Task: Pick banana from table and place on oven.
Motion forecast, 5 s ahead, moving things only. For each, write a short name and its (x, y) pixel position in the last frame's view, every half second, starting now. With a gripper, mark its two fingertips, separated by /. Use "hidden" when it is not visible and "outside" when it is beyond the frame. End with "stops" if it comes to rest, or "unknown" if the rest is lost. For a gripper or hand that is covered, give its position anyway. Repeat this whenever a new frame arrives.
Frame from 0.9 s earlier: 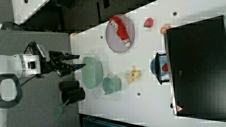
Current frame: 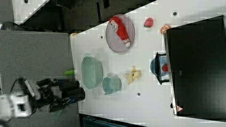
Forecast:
peeled banana toy: (133, 75) (133, 75) (133, 75) (133, 75) (133, 75) (128, 74) (114, 72) (100, 71) (109, 69) (141, 68) (174, 66)
black two-finger gripper: (67, 81)/(77, 99) (99, 77)/(108, 91) (124, 74)/(132, 84) (128, 74)/(133, 81) (131, 75)/(134, 78) (128, 74)/(130, 76) (114, 74)/(117, 75) (100, 73)/(103, 75) (105, 71)/(110, 75) (132, 70)/(139, 77) (159, 68)/(168, 78)

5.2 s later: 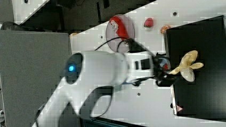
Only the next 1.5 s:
black two-finger gripper: (170, 67)/(179, 79) (119, 66)/(129, 80) (81, 68)/(92, 84) (65, 74)/(73, 90)

